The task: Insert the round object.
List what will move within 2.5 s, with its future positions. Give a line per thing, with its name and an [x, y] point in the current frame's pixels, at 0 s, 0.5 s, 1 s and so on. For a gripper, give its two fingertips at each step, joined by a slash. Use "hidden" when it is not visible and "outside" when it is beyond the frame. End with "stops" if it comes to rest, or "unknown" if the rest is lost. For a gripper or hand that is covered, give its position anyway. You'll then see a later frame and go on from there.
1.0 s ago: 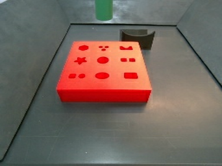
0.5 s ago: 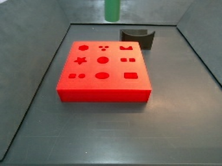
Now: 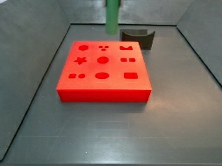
green cylinder peg: [112, 13] [108, 25] [105, 33] [102, 40] [102, 43] [102, 50]
gripper: [120, 6]/[104, 6] [115, 19]/[100, 20] [113, 32]/[99, 32] [109, 39]/[95, 39] [108, 40]/[95, 40] [110, 46]/[97, 46]

